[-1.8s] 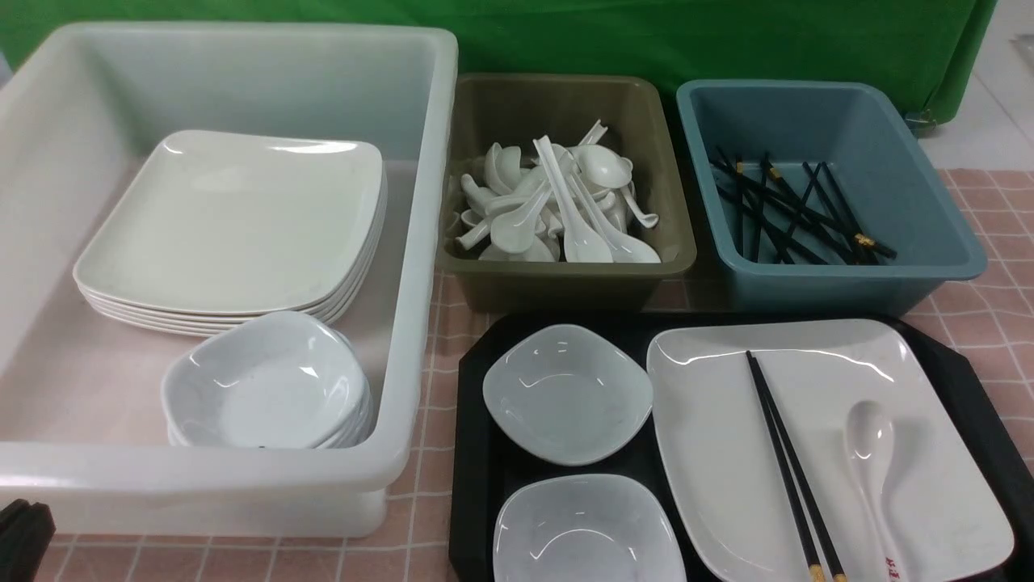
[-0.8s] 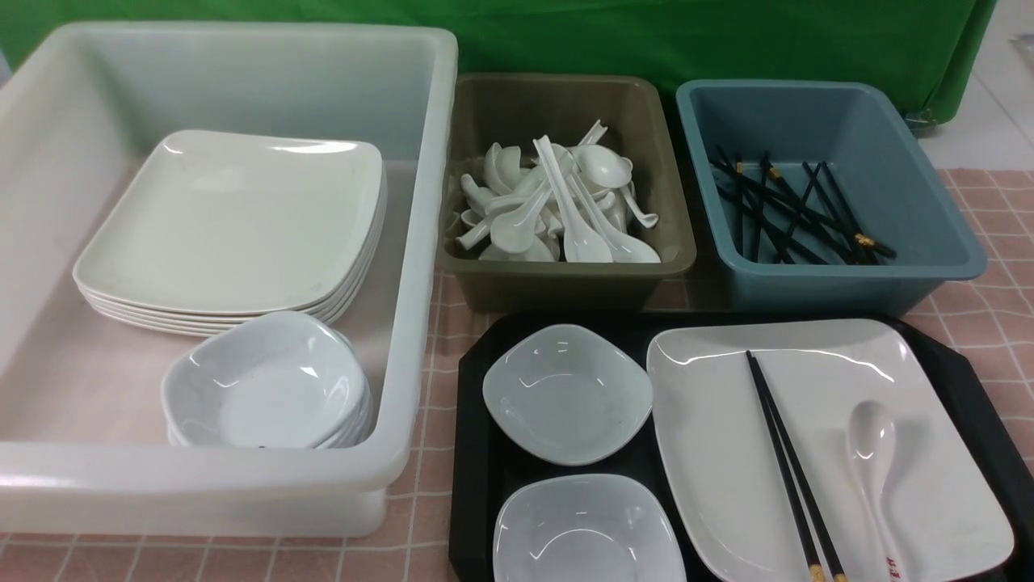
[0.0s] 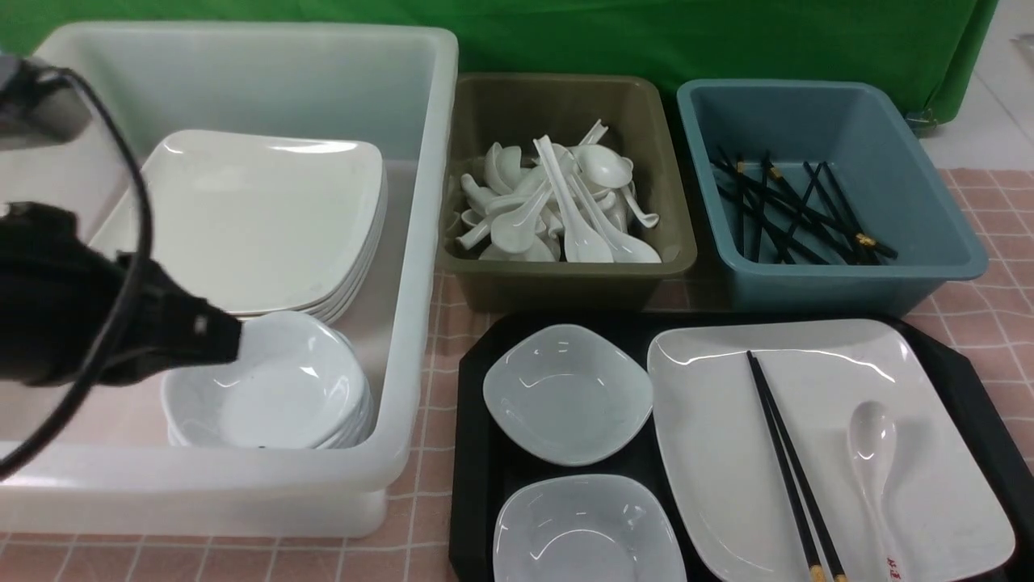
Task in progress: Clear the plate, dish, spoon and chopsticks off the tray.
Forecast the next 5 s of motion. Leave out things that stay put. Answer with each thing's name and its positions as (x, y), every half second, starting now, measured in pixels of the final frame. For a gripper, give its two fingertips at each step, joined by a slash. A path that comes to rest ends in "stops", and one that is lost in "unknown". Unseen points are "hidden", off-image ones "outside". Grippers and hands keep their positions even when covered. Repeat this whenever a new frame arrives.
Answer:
white ceramic spoon: (876, 485) (876, 485) (876, 485) (840, 382) (754, 221) (601, 136) (586, 188) stops
pair of black chopsticks: (795, 472) (795, 472) (795, 472) (795, 472) (795, 472) (795, 472) (795, 472) (795, 472) (807, 434) (869, 244) (846, 182)
robot's left gripper: (225, 334)/(228, 334) (564, 409)/(564, 409) (706, 435)/(706, 435) (721, 415)/(723, 416) (547, 132)/(548, 133) (484, 161)/(485, 162) (553, 303)/(554, 304) (640, 449)/(641, 450) (693, 447)/(694, 448) (721, 368)/(722, 369) (656, 43)/(657, 44)
robot's right gripper: outside (982, 495)/(1005, 495) (866, 510)/(925, 511) (875, 517)/(895, 516) (717, 219)/(733, 220) (571, 142)/(609, 151) (740, 121)/(744, 121) (804, 490)/(869, 477) (776, 499)/(811, 494) (826, 367)/(846, 363) (859, 74)/(879, 73)

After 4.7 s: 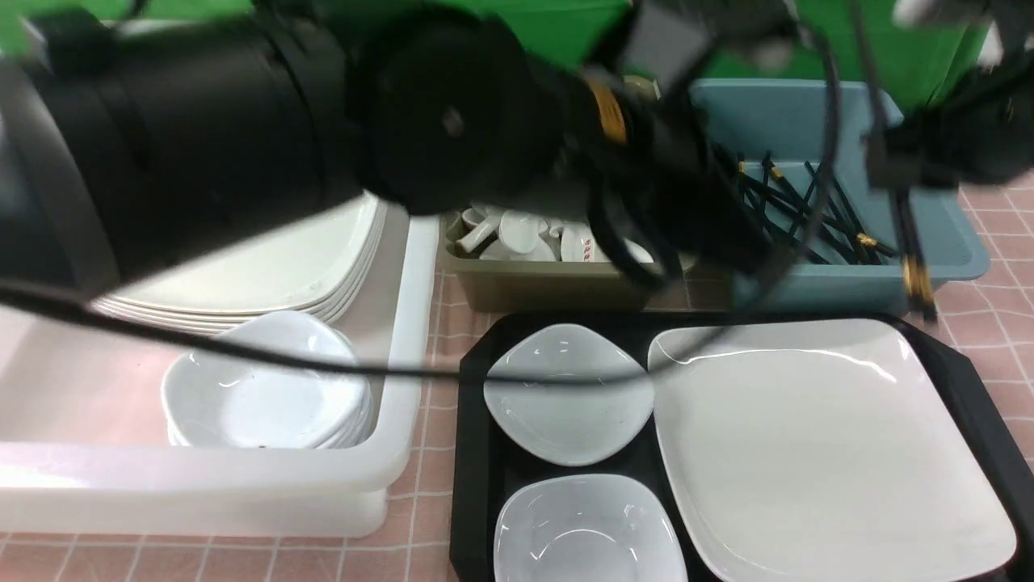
pair of black chopsticks: (893, 168) (814, 191) (780, 208) (779, 213) (779, 213) (779, 213) (779, 213) (779, 213) (779, 213) hidden hidden
small white dish: (588, 543) (588, 543) (588, 543) (588, 543) (588, 543) (588, 543) (589, 535) (590, 522) (547, 434) (350, 387) (260, 380)
robot's left gripper: (730, 208)/(731, 209) (604, 76)/(606, 76) (523, 308)/(524, 309) (570, 449)/(577, 458) (526, 474)/(561, 528) (528, 477)/(561, 527) (541, 518)/(555, 538) (565, 464)/(568, 467) (499, 207)/(501, 208) (192, 275)/(194, 274) (129, 367)/(190, 350)
robot's right gripper: (874, 179)/(895, 177) (824, 116)/(843, 116) (889, 163)/(898, 162) (938, 309)/(941, 308) (960, 431)/(963, 428) (959, 420)/(962, 417) (959, 409)/(962, 407) (958, 409)/(961, 406) (937, 287)/(939, 283) (642, 340)/(644, 335) (655, 328)/(657, 324)

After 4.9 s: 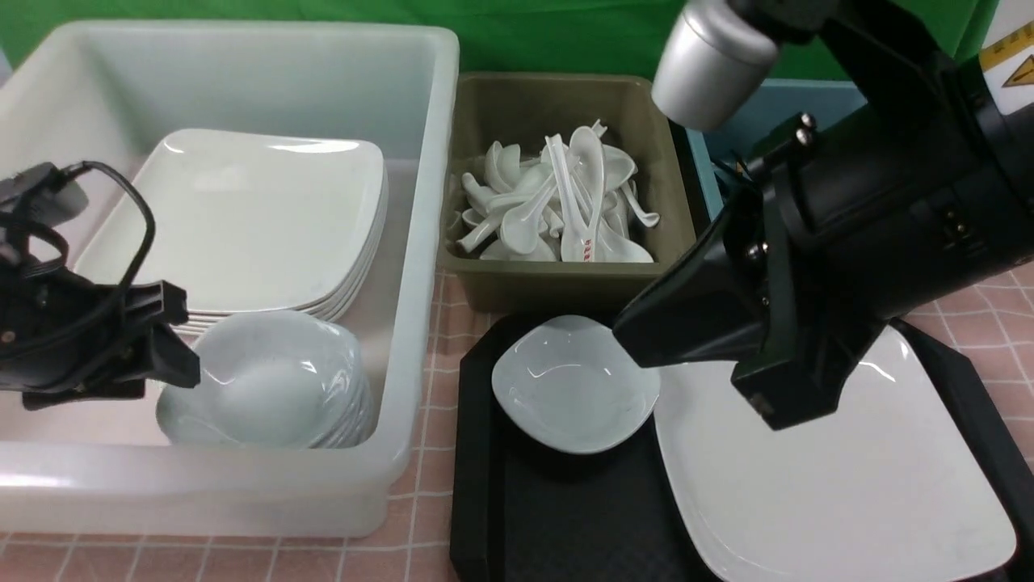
small white dish: (575, 385) (575, 385) (575, 385) (575, 385) (567, 349) (455, 347) (316, 356) (244, 368) (260, 377) (260, 377) hidden
robot's left gripper: (163, 381)/(201, 367) (366, 245)/(372, 246) (604, 402)/(617, 415) (582, 405)/(620, 464) (607, 387)/(610, 390) (407, 93)/(409, 95) (304, 308)/(307, 310) (267, 323)/(320, 351) (578, 215)/(587, 217) (642, 320)/(682, 333) (648, 359)/(705, 375)
robot's right gripper: (628, 333)/(630, 329) (824, 312)/(827, 309) (979, 386)/(983, 383) (944, 442)/(947, 440) (932, 432)/(935, 429) (894, 197)/(897, 195) (592, 187)/(595, 184) (634, 167)/(638, 164) outside outside outside

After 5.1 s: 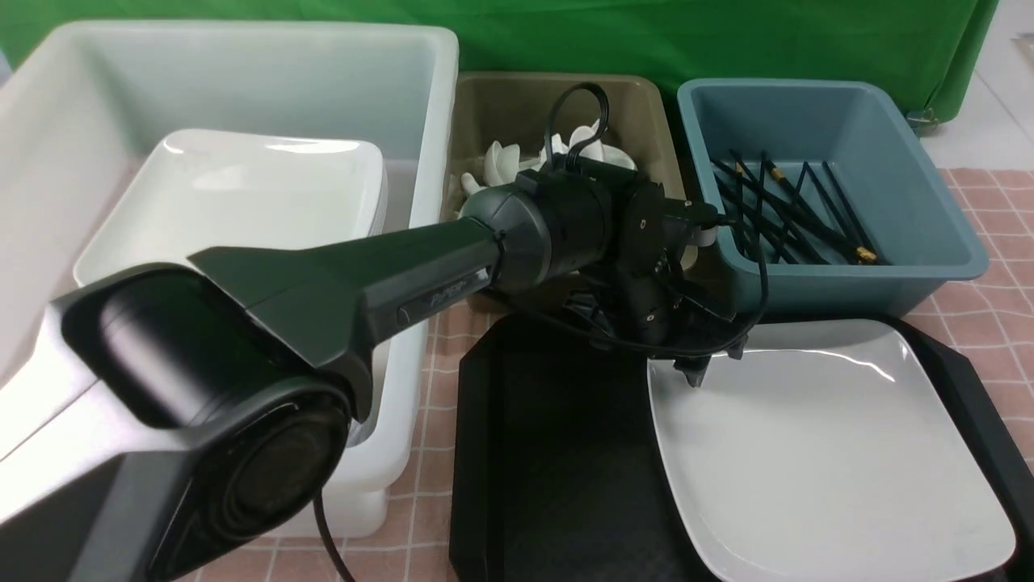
large white square plate: (826, 453) (833, 457) (751, 368) (596, 285) (395, 210) (195, 135) (173, 165) (203, 200) (229, 215) stops
robot's left gripper: (656, 359)/(707, 372) (679, 346)/(692, 350) (681, 205)/(684, 206) (636, 58)/(640, 60) outside outside (7, 150)/(9, 147) (45, 234)/(67, 207) (54, 231)/(98, 194) outside outside
robot's right gripper: outside outside outside outside (925, 68)/(927, 65) (569, 46)/(573, 44) (494, 79)/(498, 77) (492, 72)/(496, 70) (510, 72)/(513, 70) outside outside

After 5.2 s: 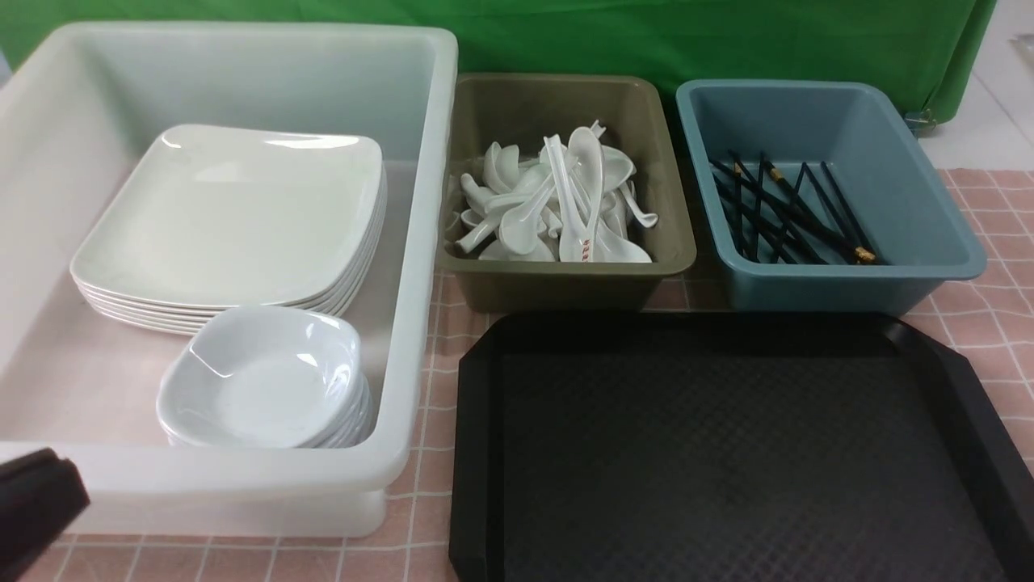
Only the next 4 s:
robot's left gripper: (63, 475)/(65, 475) (83, 473)/(85, 474) (65, 438)/(67, 439) (11, 498)/(14, 498) (20, 511)/(23, 511) stops

